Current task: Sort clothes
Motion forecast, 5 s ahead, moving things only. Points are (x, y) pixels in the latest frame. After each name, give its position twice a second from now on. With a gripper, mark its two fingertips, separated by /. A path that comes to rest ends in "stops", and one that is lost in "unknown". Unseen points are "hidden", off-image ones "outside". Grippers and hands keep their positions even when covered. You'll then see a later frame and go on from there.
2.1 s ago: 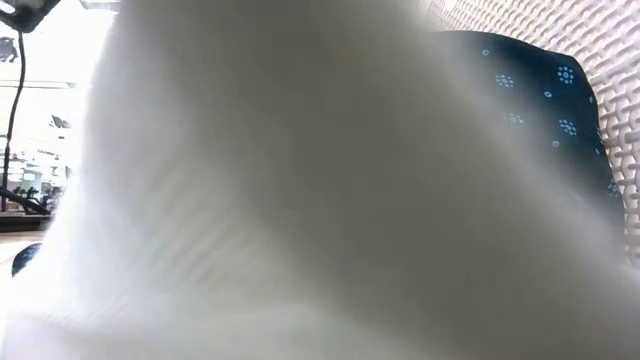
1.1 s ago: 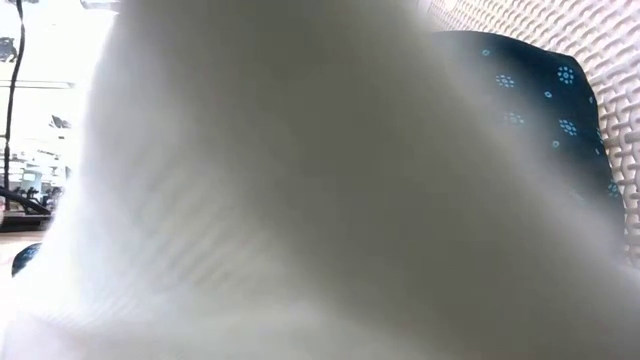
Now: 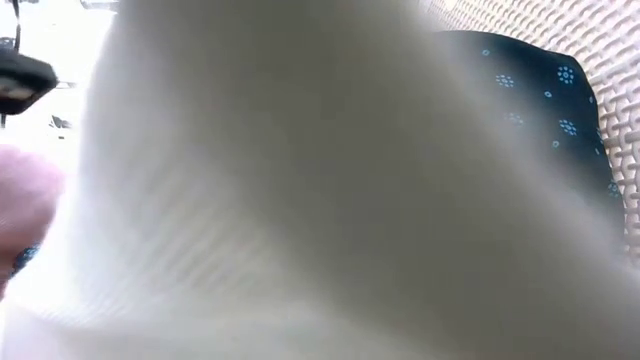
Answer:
pink garment: (25, 215) (41, 188) (45, 190) (46, 175) (48, 150) (50, 125) (50, 100) (50, 91) (46, 84) hidden hidden
dark blue floral garment: (410, 175) (410, 175) (410, 175) (399, 175) (381, 175) (364, 175) stops
black gripper: outside (52, 176)/(26, 171) (70, 180)/(40, 175) outside outside outside outside outside outside outside outside

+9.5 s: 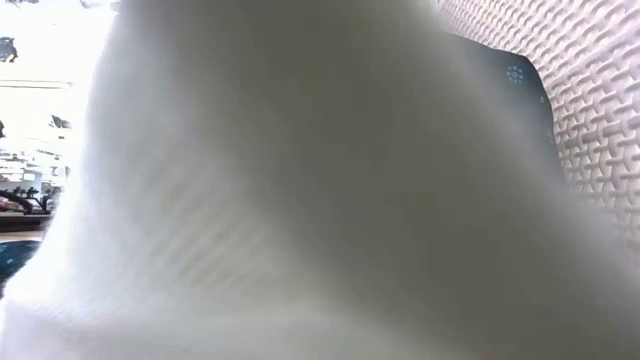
black gripper: outside outside outside outside outside outside (215, 155)/(148, 155) (190, 180)/(137, 180) (165, 205)/(126, 205) (150, 220)/(120, 220) outside

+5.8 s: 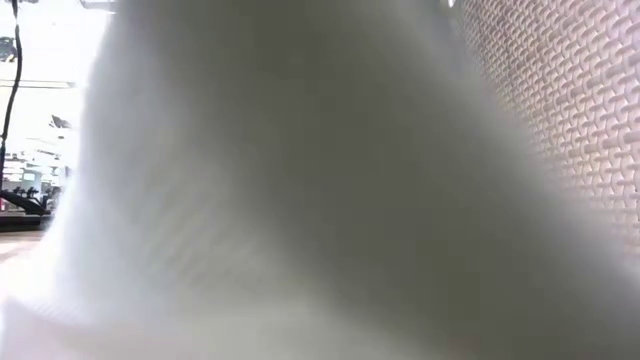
dark blue floral garment: hidden (145, 100) (88, 121) hidden hidden hidden hidden hidden hidden hidden hidden

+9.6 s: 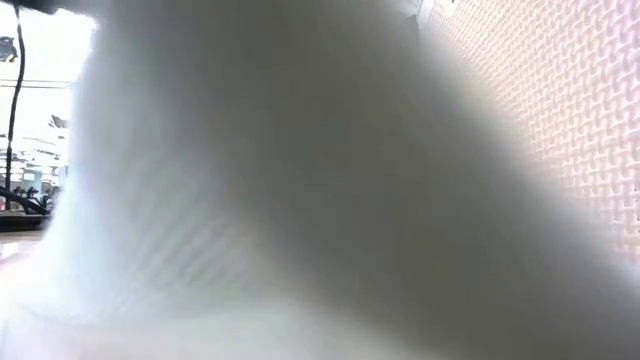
white garment: (305, 205) (305, 205) (305, 205) (305, 205) (305, 205) (305, 205) (305, 205) (305, 205) (320, 203) (313, 211) (205, 255)
black gripper: outside (135, 80)/(115, 90) (135, 90)/(115, 100) (135, 90)/(115, 100) (135, 90)/(115, 100) outside outside (160, 170)/(95, 170) (156, 204)/(93, 206) (133, 242)/(77, 246) (65, 210)/(25, 210)

